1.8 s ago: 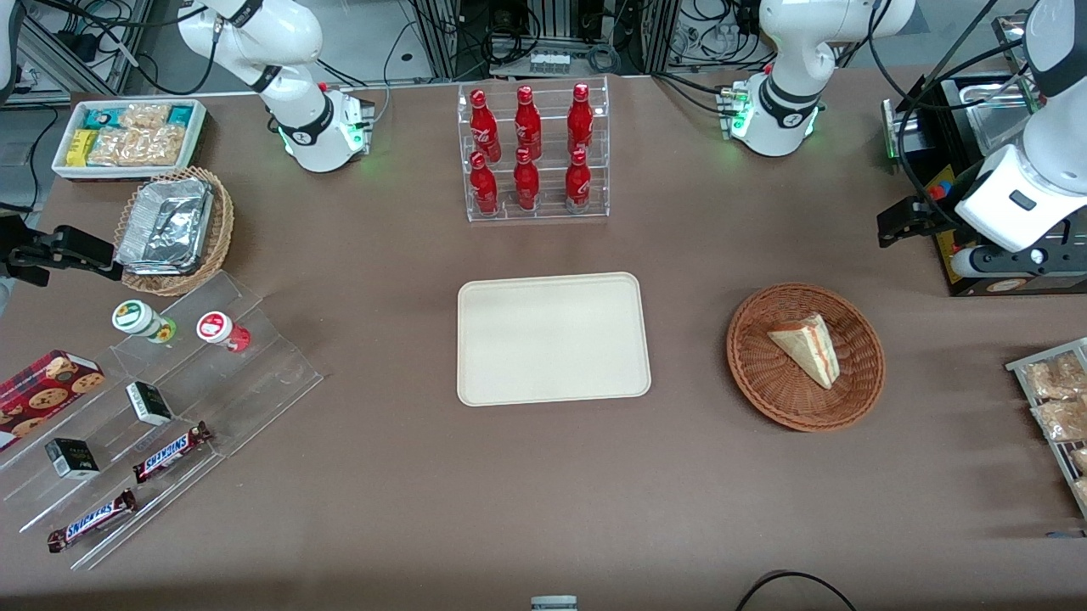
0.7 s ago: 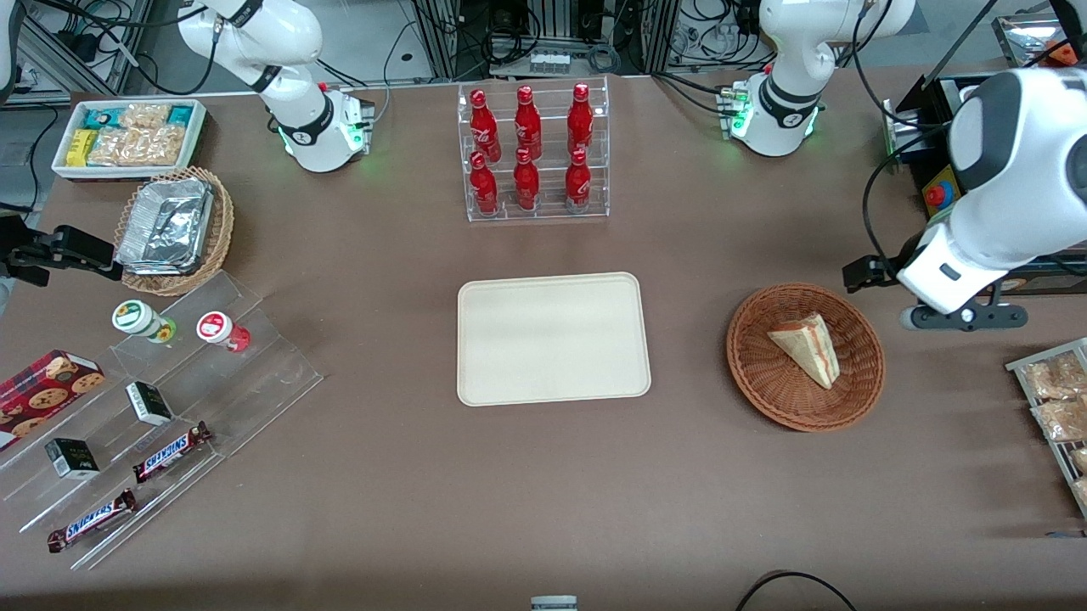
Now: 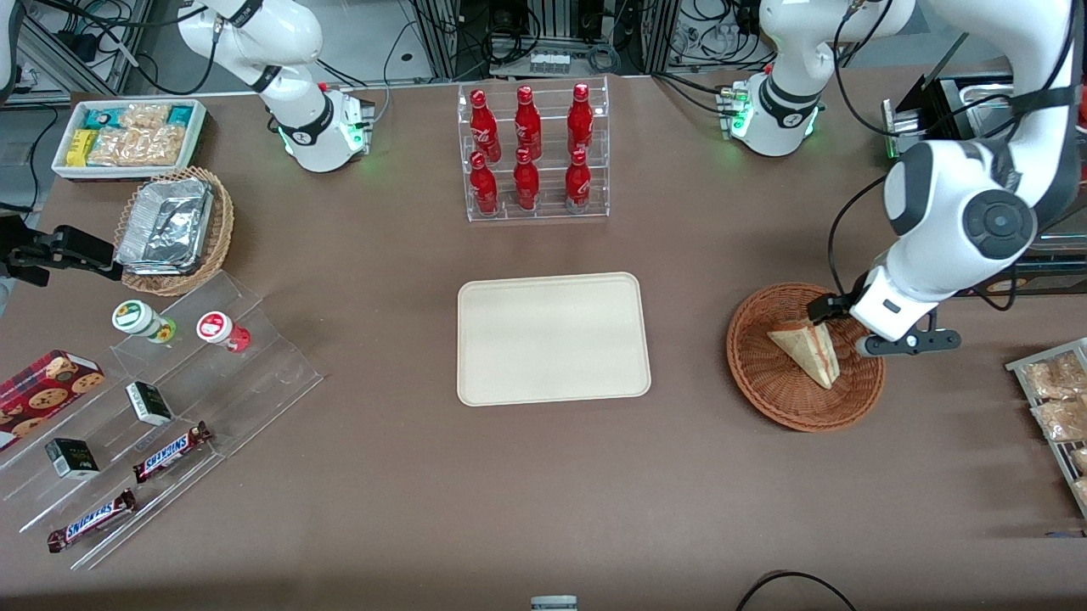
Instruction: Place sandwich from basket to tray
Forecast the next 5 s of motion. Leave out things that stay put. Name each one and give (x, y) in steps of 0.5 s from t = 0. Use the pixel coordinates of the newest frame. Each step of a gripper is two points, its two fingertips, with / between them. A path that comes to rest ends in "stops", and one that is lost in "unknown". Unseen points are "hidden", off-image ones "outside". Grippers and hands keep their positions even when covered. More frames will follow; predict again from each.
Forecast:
triangular sandwich: (809, 348) (809, 348) (809, 348) (809, 348) (809, 348) (809, 348) (810, 342) (787, 340) (716, 338) (623, 335) (567, 340)
gripper: (817, 320)/(870, 316) (809, 329)/(855, 313) (810, 339)/(849, 313) (802, 343)/(839, 317) (792, 348)/(828, 324) (793, 346)/(821, 326) (804, 332)/(814, 325) (790, 321)/(798, 317) (712, 315)/(721, 313) (613, 308)/(622, 308) (565, 317)/(574, 317)

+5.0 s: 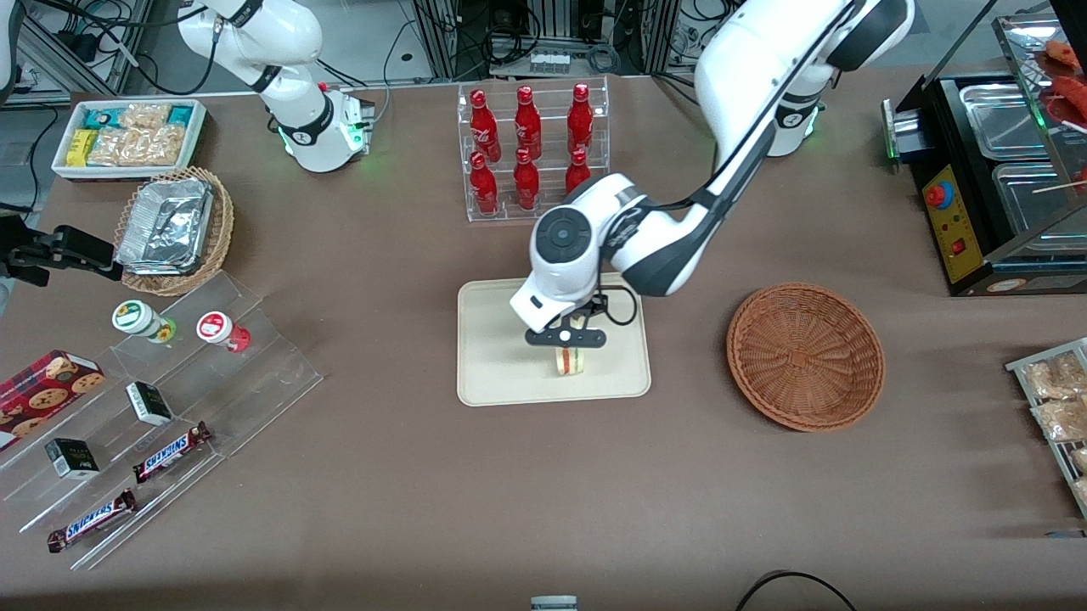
gripper: (566, 317)/(574, 317) (549, 327)/(557, 327) (547, 328)/(555, 328) (541, 326)/(556, 325) (523, 325)/(567, 324) (527, 321)/(576, 318) (562, 316)/(618, 312) (630, 331)/(689, 326) (657, 326)/(717, 319) (737, 296)/(798, 289) (802, 254)/(867, 254)

